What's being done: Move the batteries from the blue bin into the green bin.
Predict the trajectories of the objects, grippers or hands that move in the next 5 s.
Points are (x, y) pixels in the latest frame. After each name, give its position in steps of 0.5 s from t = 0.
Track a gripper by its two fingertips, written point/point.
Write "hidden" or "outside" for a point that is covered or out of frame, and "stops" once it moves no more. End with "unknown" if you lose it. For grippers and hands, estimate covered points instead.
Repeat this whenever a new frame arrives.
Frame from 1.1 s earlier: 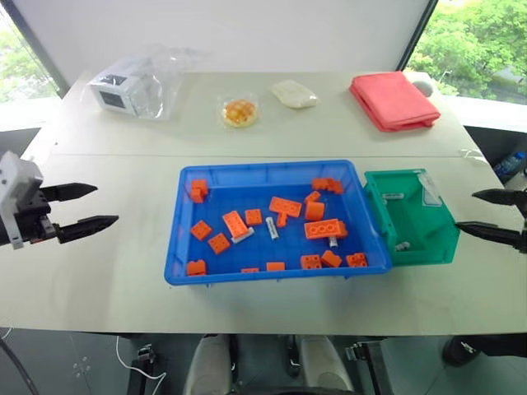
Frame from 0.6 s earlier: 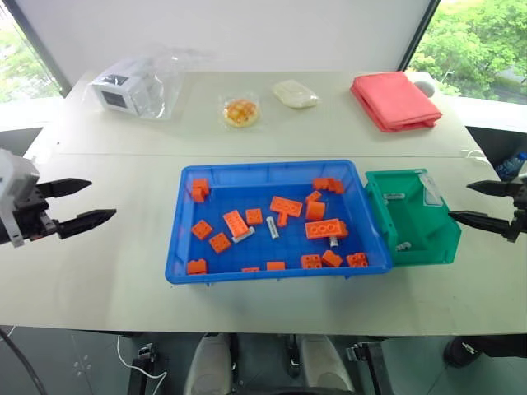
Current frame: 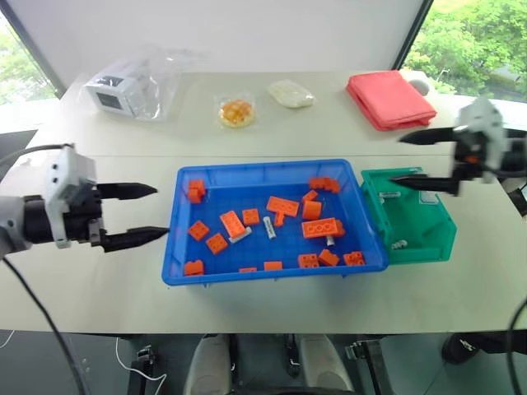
grey battery: (242, 235) (242, 235) (242, 235) (284, 220) (335, 200) (393, 204) (403, 236) hidden hidden (411, 240) (410, 243)
grey battery: (272, 228) (272, 228) (272, 228) (275, 228) (279, 227) (280, 227) (276, 226) (282, 227) (299, 203) (330, 174) (364, 201)
long orange brick: (235, 224) (235, 224) (235, 224) (233, 218) (231, 210) (228, 205) (224, 206) (229, 205) stops
small thin orange brick: (282, 219) (282, 219) hidden hidden hidden (286, 220) (282, 219) (287, 220) (295, 222) (301, 223) (301, 223)
left gripper: (158, 191)/(170, 230) (186, 213)/(190, 258) (185, 209)/(190, 253) (195, 207)/(200, 251) (206, 205)/(212, 247) (216, 202)/(222, 244) (217, 200)/(222, 242) (212, 203)/(221, 245) (211, 199)/(220, 241) (214, 196)/(223, 237) (221, 195)/(228, 237)
right gripper: (399, 141)/(388, 179) (278, 198)/(279, 233) (248, 225)/(251, 247) (289, 212)/(290, 229) (340, 197)/(338, 208) (392, 187)/(385, 199) (360, 165)/(347, 194) (278, 213)/(280, 245) (298, 190)/(295, 218) (332, 162)/(323, 188) (329, 178)/(323, 211)

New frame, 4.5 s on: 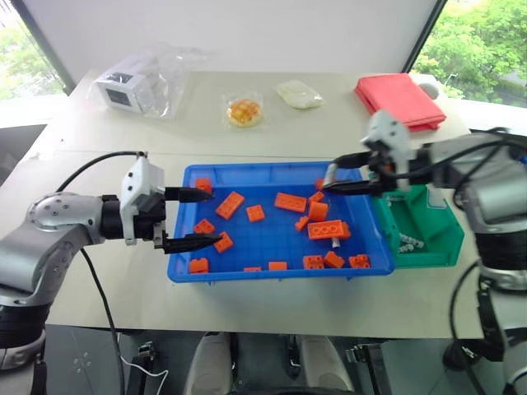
grey battery: (330, 174) (364, 201) (398, 228) (398, 228) (398, 228) hidden (398, 228) stops
grey battery: (332, 236) (332, 236) (332, 236) (332, 236) (332, 236) (333, 235) (329, 232) (329, 228) (335, 226) (334, 223) (332, 223)
small thin orange brick: (301, 223) (301, 223) (301, 223) (295, 223) (287, 218) (278, 216) stops
rounded orange brick: (318, 211) (318, 211) (318, 211) (310, 214) (306, 207) stops
large orange brick: (323, 229) (323, 229) (323, 229) (319, 231) (295, 225) (249, 232) stops
left gripper: (214, 196)/(223, 237) (221, 195)/(228, 237) (228, 194)/(234, 236) (219, 197)/(227, 239) (219, 189)/(228, 232) (223, 185)/(232, 227) stops
right gripper: (332, 162)/(323, 188) (329, 178)/(323, 211) (327, 194)/(324, 234) (326, 211)/(327, 241) (309, 212)/(306, 234) (292, 206)/(291, 242) (327, 213)/(329, 243) (326, 218)/(328, 239) (321, 220)/(322, 240) (331, 208)/(334, 235) (330, 211)/(333, 235)

